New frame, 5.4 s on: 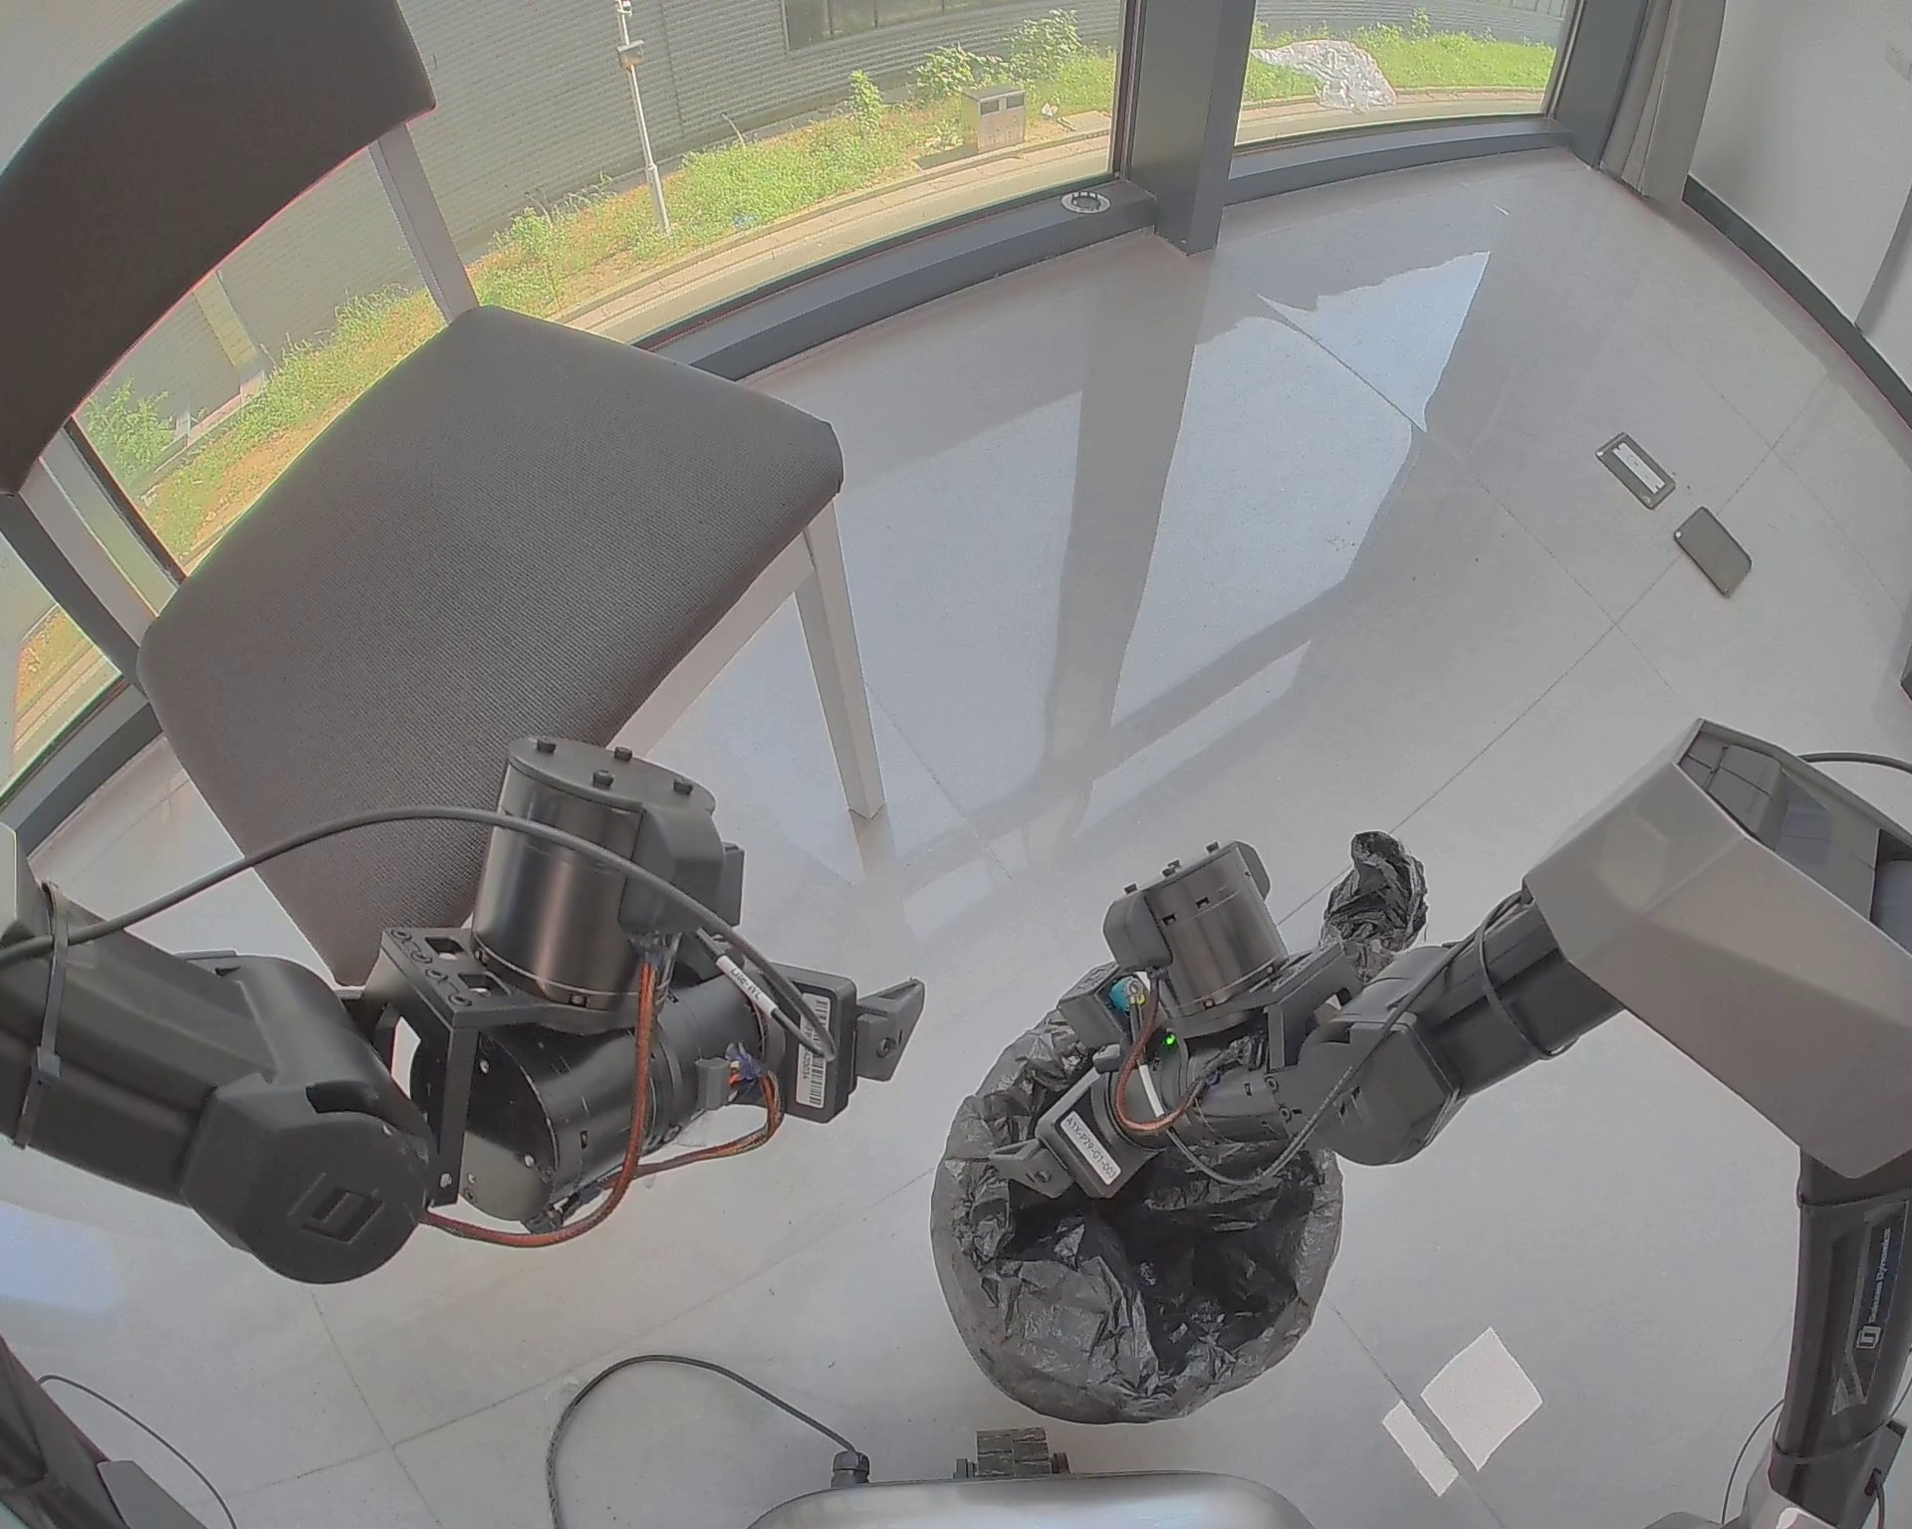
robot's left gripper: (723, 959)/(915, 1004) (755, 990)/(947, 1044) (757, 991)/(950, 1045) (757, 989)/(950, 1043) (755, 987)/(949, 1040) (728, 984)/(922, 1036) (717, 977)/(912, 1027) (709, 978)/(904, 1026) (708, 972)/(903, 1018) (714, 962)/(909, 1007) (719, 949)/(915, 992)
robot's right gripper: (1002, 1156)/(1113, 1055) (1038, 1232)/(1145, 1125) (1120, 1253)/(1225, 1149) (1129, 1192)/(1237, 1097) (1075, 1279)/(1181, 1169) (960, 1293)/(1073, 1181) (920, 1295)/(1034, 1190) (885, 1267)/(997, 1168) (911, 1258)/(1025, 1162) (1018, 1187)/(1148, 1084) (1285, 1003)/(1402, 920)

